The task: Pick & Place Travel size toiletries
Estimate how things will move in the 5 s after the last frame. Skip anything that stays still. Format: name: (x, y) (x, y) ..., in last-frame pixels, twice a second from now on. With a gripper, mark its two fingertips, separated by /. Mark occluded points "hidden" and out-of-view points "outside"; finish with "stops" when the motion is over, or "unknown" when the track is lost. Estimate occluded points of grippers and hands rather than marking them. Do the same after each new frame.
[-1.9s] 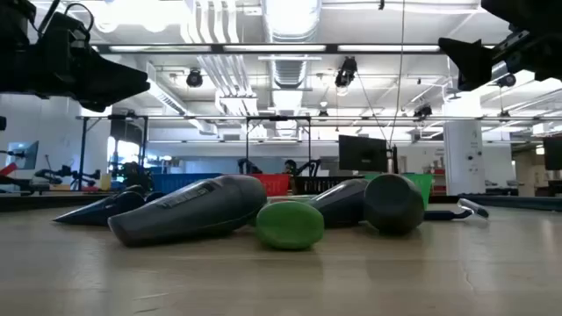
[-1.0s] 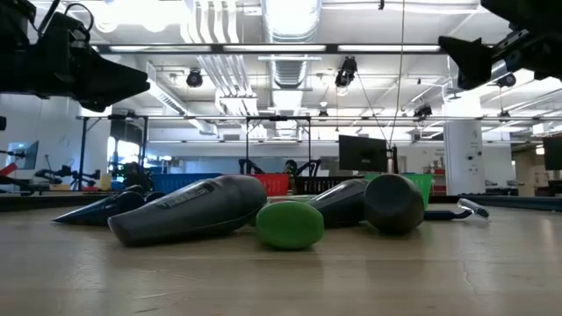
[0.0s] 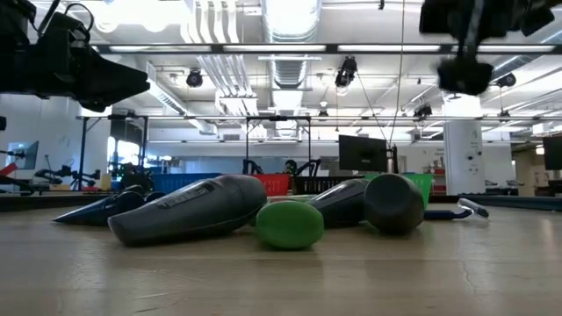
blue razor with silver head: (450, 212) (450, 212) (450, 212) (441, 196) (420, 154) (407, 129) hidden hidden hidden hidden hidden
robot's right gripper: (447, 8)/(439, 76) (430, 95)/(420, 130) (460, 188)/(414, 182) (443, 236)/(428, 231) (435, 157)/(434, 158) (394, 156)/(396, 157) (379, 170)/(392, 177) (396, 130)/(391, 142) (367, 188)/(361, 187) (324, 207)/(321, 202) (338, 214)/(335, 211)

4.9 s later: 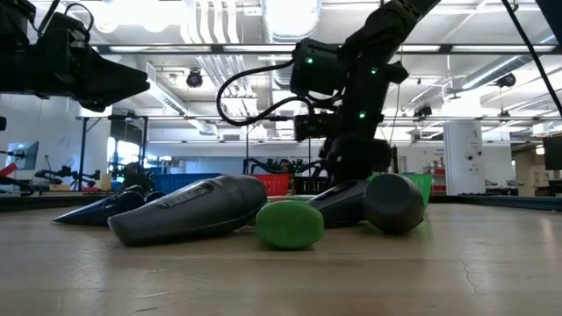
dark gray body wash bottle: (393, 204) (393, 204) (393, 204) (393, 204) (393, 204) (393, 204) (393, 204) (393, 204) (403, 204) (405, 179) (368, 130)
robot's right gripper: (337, 217)/(333, 214) (342, 223)/(341, 222) (354, 147)/(355, 148) (391, 170)/(395, 171) (380, 162)/(397, 169) (352, 126)/(357, 138) (415, 157)/(379, 158) (450, 155)/(375, 152) (459, 219)/(376, 203) (426, 223)/(378, 214) (352, 118)/(336, 127)

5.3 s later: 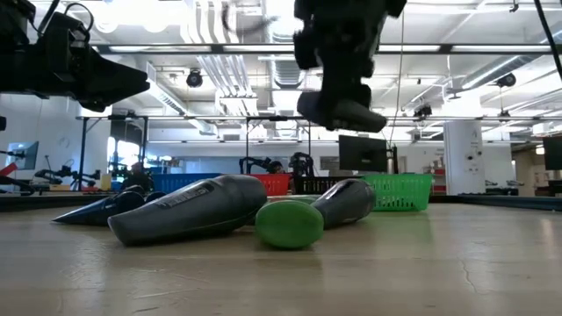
dark gray body wash bottle: (342, 112) (284, 97) (261, 87) (252, 88) (256, 102) (255, 143) (264, 164) hidden hidden hidden hidden
robot's left gripper: (146, 91)/(143, 85) (146, 89)/(144, 83) (136, 83)/(141, 62) (157, 92)/(158, 68) (180, 101)/(188, 78) (186, 99)/(195, 80) (184, 106)/(193, 89) (156, 124)/(145, 105) (160, 158)/(156, 140) (174, 156)/(188, 137) (173, 222)/(199, 224)
robot's right gripper: (323, 116)/(329, 130) (259, 87)/(274, 107) (247, 77)/(260, 97) (240, 84)/(253, 105) (244, 101)/(258, 119) (241, 138)/(257, 153) (254, 146)/(278, 163) (279, 132)/(301, 144) (329, 138)/(343, 141) (372, 128)/(379, 130) (403, 117)/(409, 122)

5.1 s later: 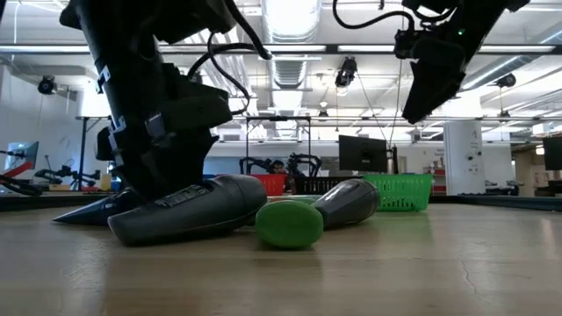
dark gray body wash bottle: hidden (201, 169) (242, 132) hidden hidden hidden hidden hidden hidden hidden hidden
dark blue tube: (133, 206) (133, 206) (133, 206) (133, 206) (133, 206) (133, 206) (132, 206) (145, 179) (168, 134) (195, 120) (232, 90)
robot's left gripper: (174, 227)/(200, 230) (195, 172)/(212, 167) (235, 143)/(254, 132) (242, 165)/(265, 153) (196, 136)/(187, 120) (177, 172)/(142, 178) (169, 217)/(128, 224) (159, 222)/(141, 225) (186, 138)/(187, 136) (210, 110)/(217, 105) (248, 91)/(252, 86)
robot's right gripper: (406, 119)/(411, 124) (403, 124)/(409, 127) (400, 123)/(411, 128) (402, 123)/(413, 132) (406, 126)/(413, 133) (405, 126)/(412, 133) (407, 127)/(413, 134) (407, 127)/(413, 133) (405, 127)/(412, 132) (413, 125)/(422, 132) (417, 104)/(430, 122)

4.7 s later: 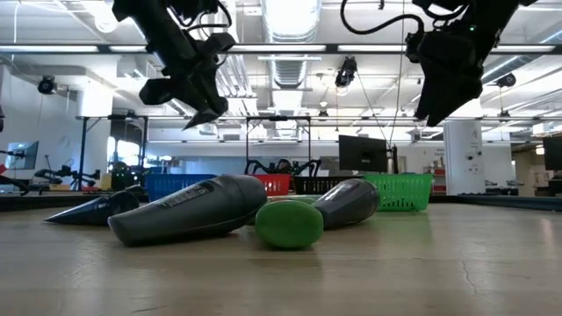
dark blue tube: (206, 114) (249, 75) (269, 117) (277, 113) (276, 114) (278, 116) (281, 118) (282, 117) (289, 118) (302, 124) (314, 130)
robot's left gripper: (214, 115)/(220, 111) (262, 70)/(264, 64) (280, 118)/(281, 116) (287, 115)/(288, 115) (286, 116)/(288, 115) (291, 116)/(292, 116) (289, 119)/(290, 119) (294, 114)/(296, 114) (297, 112)/(299, 111) (298, 111)/(300, 110) (272, 102)/(278, 104)
robot's right gripper: (420, 119)/(430, 127) (379, 74)/(396, 107) (328, 75)/(350, 114) (330, 77)/(351, 112) (329, 76)/(353, 114) (311, 64)/(334, 107) (286, 73)/(307, 109) (287, 88)/(309, 120) (289, 95)/(307, 121) (294, 101)/(303, 115) (315, 121)/(326, 131)

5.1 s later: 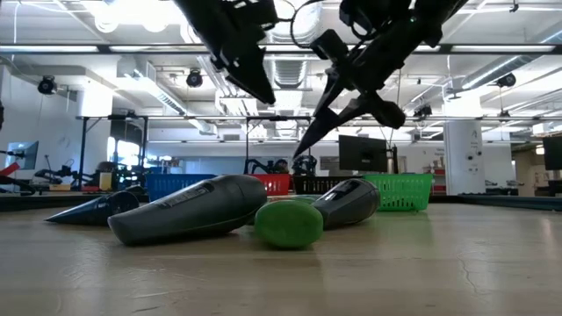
dark blue tube: (316, 131) (323, 143) (328, 155) hidden hidden hidden hidden hidden hidden hidden hidden
dark blue tube: (96, 210) (96, 210) (96, 210) (96, 210) (96, 210) (96, 210) (96, 210) (97, 211) (117, 201) (203, 137) (246, 113)
robot's left gripper: (264, 100)/(271, 102) (226, 100)/(230, 98) (222, 91)/(227, 85) (221, 91)/(227, 86) (219, 92)/(225, 87) (150, 126)/(127, 125) (114, 193)/(69, 199) (116, 219)/(77, 226) (133, 208)/(114, 209) (205, 146)/(199, 146) (243, 124)/(243, 121)
robot's right gripper: (316, 118)/(326, 128) (330, 123)/(337, 131) (328, 139)/(329, 143) (314, 151)/(313, 158) (313, 161)/(312, 162) (311, 107)/(313, 112) (365, 95)/(365, 106) (383, 111)/(385, 124) (346, 73)/(353, 103) (317, 71)/(339, 122) (266, 74)/(287, 123)

